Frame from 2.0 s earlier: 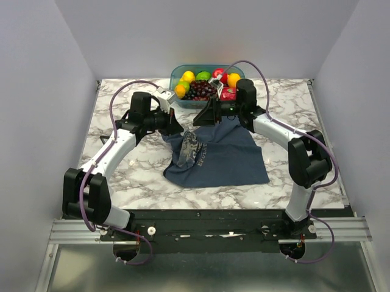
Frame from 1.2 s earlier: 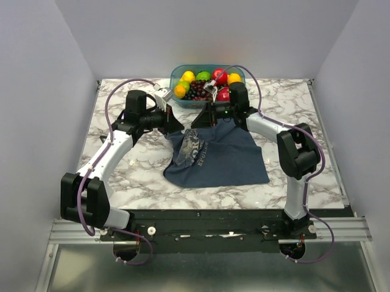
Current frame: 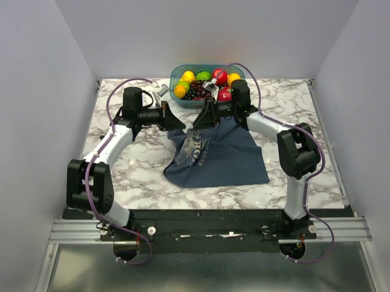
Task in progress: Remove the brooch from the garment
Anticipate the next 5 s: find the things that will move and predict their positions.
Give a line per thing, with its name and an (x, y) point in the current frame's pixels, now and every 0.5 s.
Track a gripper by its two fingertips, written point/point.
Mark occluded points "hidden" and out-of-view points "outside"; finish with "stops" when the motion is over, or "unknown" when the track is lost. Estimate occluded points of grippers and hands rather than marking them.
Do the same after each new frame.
round white brooch: (189, 127) (188, 126) (189, 127) (190, 126) (191, 125) (190, 123) (188, 119) (186, 116) (187, 121) (188, 126) (188, 126)
robot's left gripper: (186, 126)/(186, 126) (187, 126)/(187, 126) (186, 125)/(189, 126) (189, 126)/(191, 127) (189, 126)/(190, 126) (191, 123)/(191, 123) (183, 119)/(185, 118) (181, 116)/(184, 114) (184, 119)/(187, 122) (188, 127)/(190, 129) (189, 124)/(190, 125)
robot's right gripper: (193, 128)/(192, 126) (191, 126)/(190, 126) (190, 126)/(190, 126) (191, 124)/(191, 124) (191, 124)/(191, 124) (191, 122)/(191, 122) (188, 119)/(188, 119) (188, 118)/(188, 118) (190, 124)/(190, 124) stops

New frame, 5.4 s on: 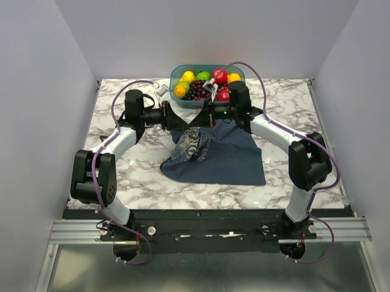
round white brooch: (188, 125) (188, 126) (188, 127) (188, 124) (189, 120) (189, 116) (187, 116) (186, 116) (187, 117) (187, 118) (182, 125)
robot's left gripper: (189, 124)/(190, 125) (188, 126)/(189, 127) (186, 127)/(187, 128) (187, 125)/(188, 125) (188, 122)/(188, 122) (188, 115)/(189, 114) (187, 116)/(187, 115) (186, 116)/(186, 116) (184, 116)/(187, 116) (177, 110)/(185, 111) (165, 98)/(176, 104)
robot's right gripper: (190, 124)/(190, 124) (190, 125)/(190, 125) (190, 125)/(190, 125) (189, 124)/(189, 124) (189, 122)/(189, 122) (190, 115)/(190, 115) (187, 116)/(187, 116) (185, 118)/(185, 118) (186, 119)/(186, 119) (186, 118)/(186, 118) (181, 131)/(181, 131)

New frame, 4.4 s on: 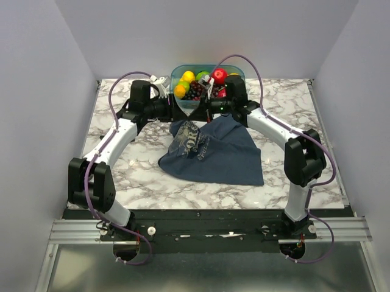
round white brooch: (188, 117) (183, 124) (180, 128) (181, 127) (182, 125) (182, 124) (184, 122) (185, 123) (186, 126) (186, 129) (204, 148)
robot's left gripper: (182, 115)/(187, 116) (159, 93)/(173, 97) (169, 112)/(178, 119) (173, 120)/(179, 127) (177, 122)/(181, 129) (180, 121)/(185, 128) (179, 119)/(185, 124) (181, 119)/(187, 119) (179, 107)/(182, 104) (176, 101)/(181, 103) (193, 131)/(201, 138)
robot's right gripper: (187, 119)/(187, 119) (180, 131)/(180, 131) (183, 129)/(183, 129) (184, 128)/(184, 128) (185, 126)/(185, 126) (185, 126)/(185, 126) (185, 124)/(185, 124) (187, 119)/(187, 119) (186, 110)/(186, 110) (186, 128)/(186, 128) (208, 152)/(208, 152)

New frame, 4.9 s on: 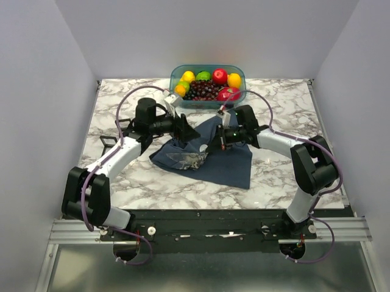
round white brooch: (204, 148) (206, 146) (208, 145) (208, 144) (209, 143) (202, 143) (196, 143) (196, 140) (196, 138) (197, 137) (198, 134)
robot's left gripper: (192, 128)/(200, 134) (198, 144)/(205, 149) (203, 143)/(207, 147) (205, 145)/(208, 147) (205, 146)/(209, 145) (201, 110)/(204, 107) (198, 125)/(198, 126) (187, 131)/(192, 134) (190, 144)/(194, 146) (195, 141)/(198, 142) (196, 139)/(199, 139)
robot's right gripper: (206, 150)/(206, 150) (209, 152)/(209, 152) (208, 148)/(208, 148) (208, 148)/(208, 148) (208, 146)/(208, 146) (197, 147)/(197, 147) (199, 144)/(199, 144) (199, 140)/(199, 140) (199, 140)/(199, 140) (200, 139)/(200, 139) (200, 137)/(200, 137)

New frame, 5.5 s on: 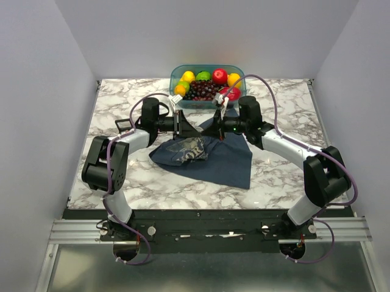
round white brooch: (199, 130) (199, 123) (197, 114) (196, 116) (196, 116) (197, 116) (198, 115) stops
robot's left gripper: (200, 134)/(200, 134) (199, 126)/(201, 125) (198, 117)/(198, 117) (196, 123)/(196, 123) (197, 113)/(201, 117) (193, 117)/(197, 121) (197, 115)/(199, 118) (199, 115)/(200, 117) (200, 115)/(202, 116) (201, 114)/(203, 115) (203, 107)/(205, 108)
robot's right gripper: (201, 133)/(201, 133) (201, 125)/(201, 125) (200, 117)/(200, 117) (198, 121)/(198, 121) (198, 119)/(198, 119) (199, 119)/(199, 119) (199, 119)/(199, 119) (200, 119)/(200, 119) (201, 119)/(201, 119) (203, 118)/(203, 118) (205, 112)/(205, 112)

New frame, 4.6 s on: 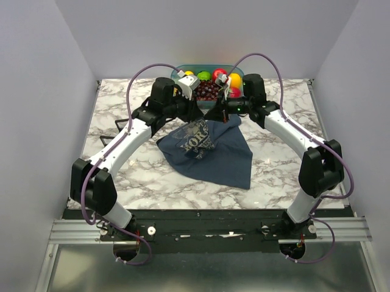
robot's left gripper: (202, 113)/(203, 114) (203, 106)/(205, 107) (187, 87)/(197, 92) (192, 109)/(201, 121) (194, 116)/(198, 121) (193, 113)/(197, 117) (197, 114)/(200, 118) (199, 114)/(202, 117) (198, 116)/(200, 118) (201, 113)/(202, 114) (202, 113)/(204, 113)

